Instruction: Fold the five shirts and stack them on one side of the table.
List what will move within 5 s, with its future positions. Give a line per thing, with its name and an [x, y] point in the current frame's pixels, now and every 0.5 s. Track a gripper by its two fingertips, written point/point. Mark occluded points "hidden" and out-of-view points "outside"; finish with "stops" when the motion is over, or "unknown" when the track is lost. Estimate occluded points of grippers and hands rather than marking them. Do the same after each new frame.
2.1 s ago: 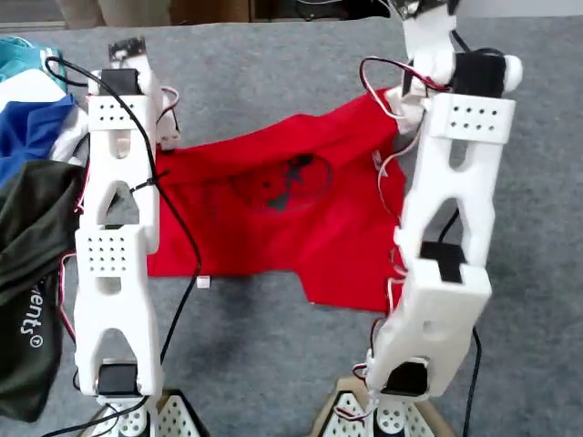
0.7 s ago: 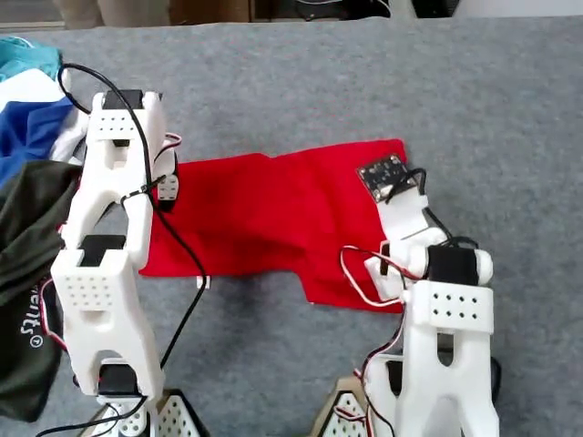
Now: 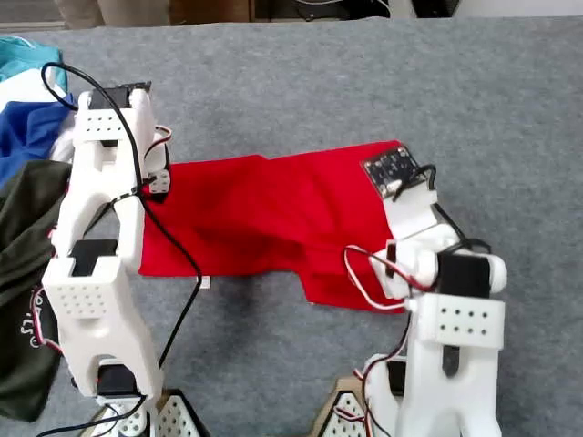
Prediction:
left gripper: [159, 201]/[138, 199] [163, 218]/[142, 215] [166, 230]/[145, 226] [168, 242]/[148, 237] [171, 237]/[149, 233] [176, 208]/[148, 204] [185, 196]/[157, 192] [187, 201]/[167, 197] [175, 190]/[156, 188] [170, 170]/[147, 169] [164, 168]/[141, 167]
right gripper: [407, 269]/[424, 260] [399, 288]/[415, 279] [399, 288]/[415, 279] [399, 288]/[415, 279] [404, 283]/[421, 273] [417, 272]/[435, 261] [412, 232]/[430, 221] [388, 178]/[406, 171] [389, 166]/[406, 161] [401, 145]/[419, 141] [398, 145]/[416, 140]

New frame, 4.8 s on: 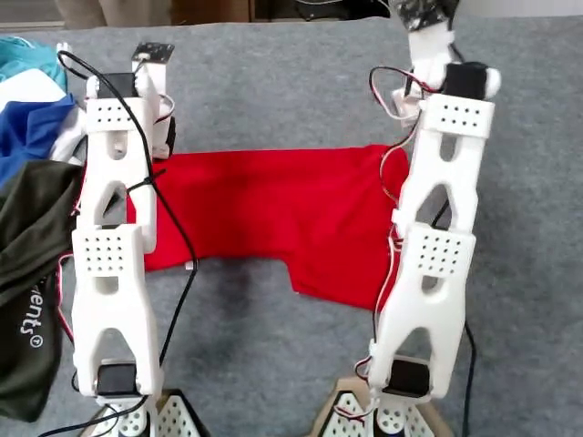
left gripper: [167, 158]/[142, 158] [159, 182]/[140, 180] [159, 182]/[140, 180] [166, 182]/[143, 181] [172, 182]/[145, 182] [143, 238]/[120, 242] [124, 257]/[102, 262] [122, 258]/[100, 264] [122, 259]/[100, 264] [112, 261]/[91, 268] [109, 261]/[89, 269]
right gripper: [409, 132]/[427, 128] [383, 166]/[400, 158] [395, 174]/[413, 168] [395, 188]/[411, 177] [395, 203]/[409, 187] [379, 292]/[387, 271] [365, 312]/[371, 291] [352, 309]/[359, 283] [346, 308]/[353, 278] [354, 302]/[360, 272] [356, 296]/[362, 266]

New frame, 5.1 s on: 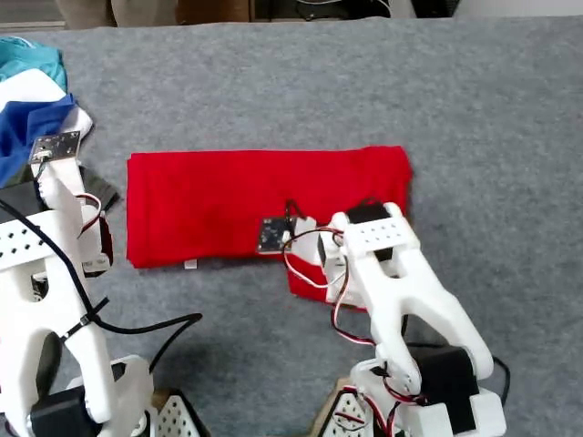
right gripper: [356, 295]/[362, 265] [355, 293]/[360, 268] [353, 291]/[358, 271] [352, 283]/[355, 274] [357, 227]/[361, 218] [355, 194]/[358, 185] [363, 194]/[368, 174] [365, 243]/[371, 215] [346, 303]/[351, 274] [346, 284]/[351, 263] [346, 265]/[350, 251]

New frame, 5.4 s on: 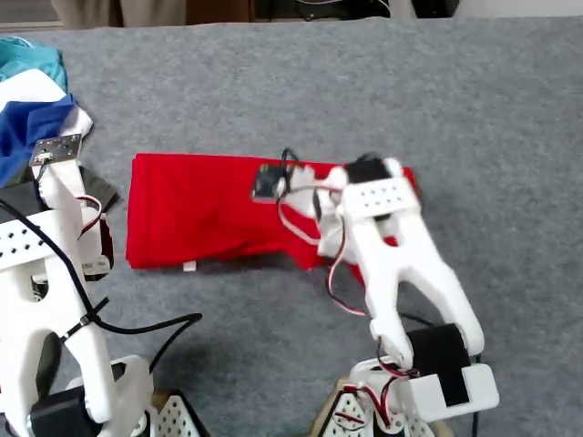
right gripper: [345, 250]/[349, 241] [341, 206]/[344, 197] [340, 191]/[344, 173] [351, 226]/[356, 201] [350, 249]/[354, 225] [340, 228]/[345, 207] [336, 216]/[342, 198] [336, 217]/[343, 201] [336, 218]/[343, 203] [328, 210]/[335, 198] [329, 204]/[336, 191]

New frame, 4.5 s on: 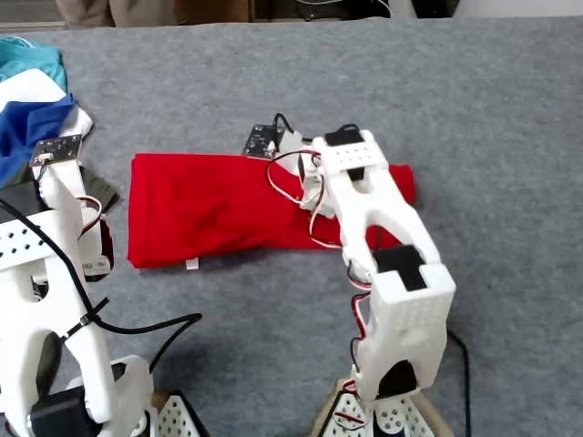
red T-shirt: [268, 206] [268, 206] [268, 206] [268, 206] [268, 206] [268, 206] [277, 204] [300, 200] [325, 196] [340, 194] [348, 196]
left gripper: [109, 265]/[89, 272] [109, 263]/[89, 270] [129, 236]/[103, 241] [149, 208]/[117, 212] [153, 205]/[130, 205] [154, 204]/[142, 203] [188, 198]/[180, 196] [260, 188]/[252, 185] [321, 179]/[313, 176] [363, 184]/[355, 181] [390, 198]/[382, 194]
right gripper: [328, 210]/[335, 198] [329, 204]/[336, 191] [355, 187]/[365, 177] [381, 170]/[394, 163] [386, 168]/[400, 161] [399, 164]/[412, 158] [470, 155]/[483, 152] [552, 151]/[566, 152] [560, 154]/[574, 155] outside outside

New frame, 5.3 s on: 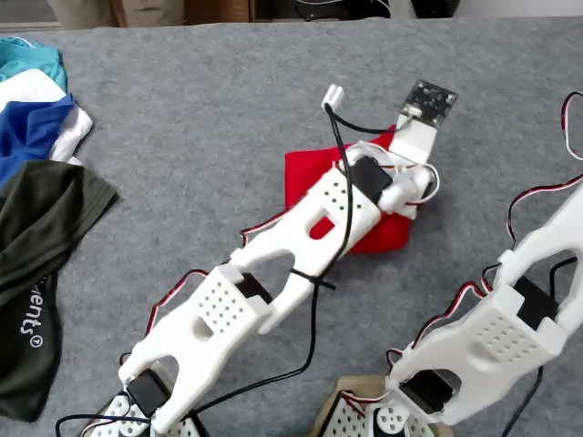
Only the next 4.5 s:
red T-shirt: [353, 198] [353, 203] [353, 203] [353, 203] [348, 203] [343, 204] [342, 204] [344, 205] [352, 208] [356, 214]
left gripper: [404, 206]/[395, 202] [431, 208]/[399, 201] [358, 141]/[322, 146] [306, 169]/[286, 169] [287, 162]/[270, 163] [268, 155]/[254, 156] [245, 140]/[233, 142] [229, 125]/[218, 127] [245, 128]/[234, 130] [252, 129]/[241, 131]
right gripper: outside outside [555, 147]/[568, 148] [415, 144]/[429, 138] [389, 157]/[401, 150] [362, 170]/[372, 162] [351, 188]/[360, 180] [357, 209]/[367, 202] [387, 225]/[397, 218] [401, 241]/[411, 235]

